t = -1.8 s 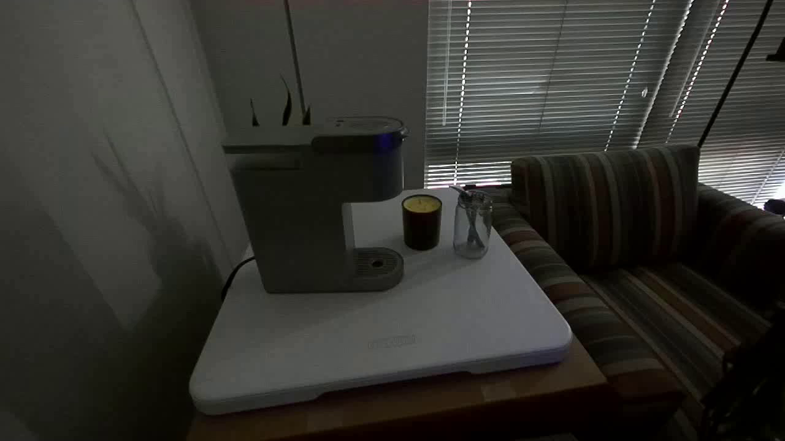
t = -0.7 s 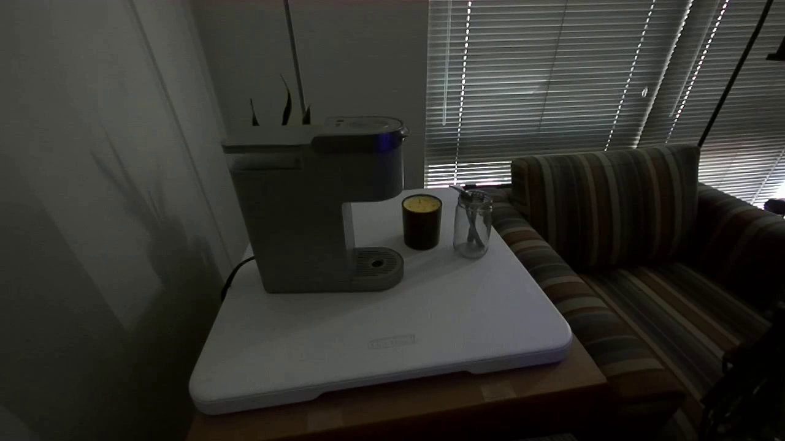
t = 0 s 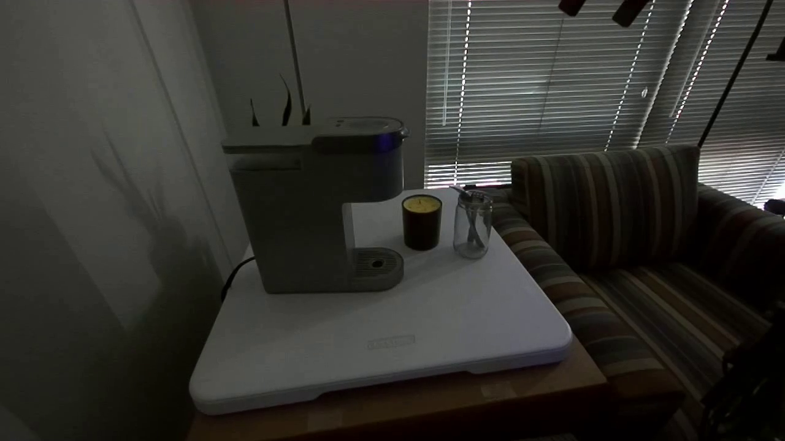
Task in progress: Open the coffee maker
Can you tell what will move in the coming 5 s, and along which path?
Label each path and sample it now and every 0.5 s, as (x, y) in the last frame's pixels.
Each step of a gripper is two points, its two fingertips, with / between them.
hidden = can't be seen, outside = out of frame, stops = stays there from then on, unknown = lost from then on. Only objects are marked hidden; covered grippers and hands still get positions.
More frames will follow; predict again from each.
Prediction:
gripper: (614, 18)/(568, 10) (579, 65)/(521, 50) (521, 116)/(470, 93) (514, 116)/(462, 92) (479, 114)/(429, 88) (419, 87)/(371, 38) (433, 73)/(390, 26) (437, 85)/(394, 41) (500, 120)/(461, 91) (467, 114)/(450, 99) (441, 126)/(440, 125)

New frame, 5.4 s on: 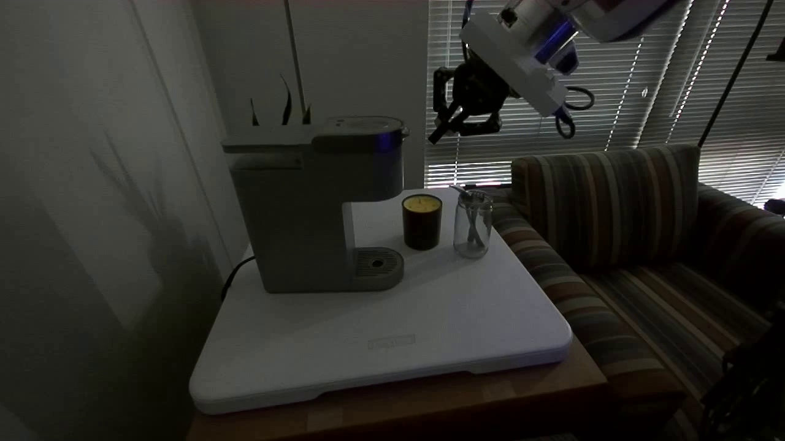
gripper: (433, 141)/(432, 140) (410, 138)/(410, 138) (408, 139)/(408, 139) (410, 129)/(409, 129) (411, 128)/(411, 128) (418, 142)/(418, 142) (408, 136)/(408, 136) (404, 128)/(403, 128) (402, 124)/(402, 124) (400, 117)/(399, 117) (398, 111)/(397, 111)

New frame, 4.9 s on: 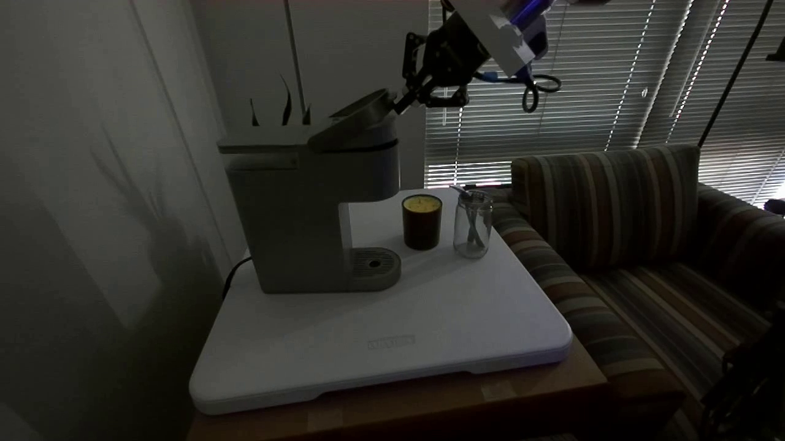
grey coffee maker lid: (355, 121) (353, 119) (352, 116) (349, 113) (345, 110) stops
gripper: (398, 112)/(398, 111) (395, 104)/(395, 103) (391, 93)/(390, 93) (386, 86)/(385, 86) (377, 79)/(376, 79) (368, 71)/(368, 71) (360, 60)/(360, 60) (352, 49)/(352, 49) (345, 44)/(344, 44) (336, 26)/(335, 26) outside

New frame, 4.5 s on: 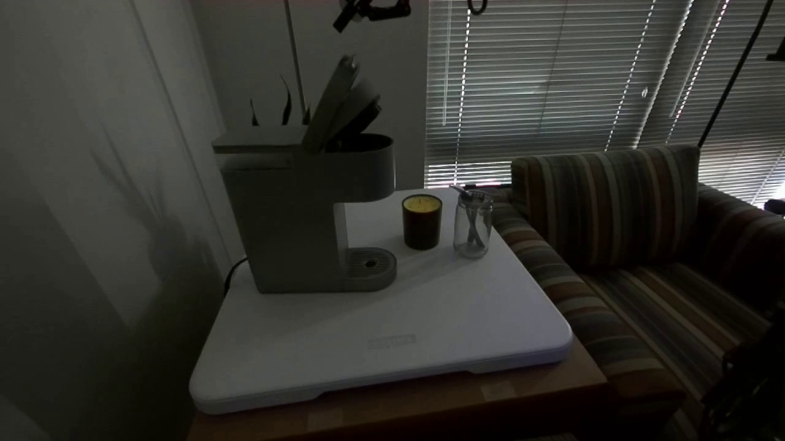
gripper: (335, 28)/(335, 28) (348, 0)/outside outside outside (401, 22)/(372, 2) (428, 33)/outside (441, 38)/(383, 10) stops

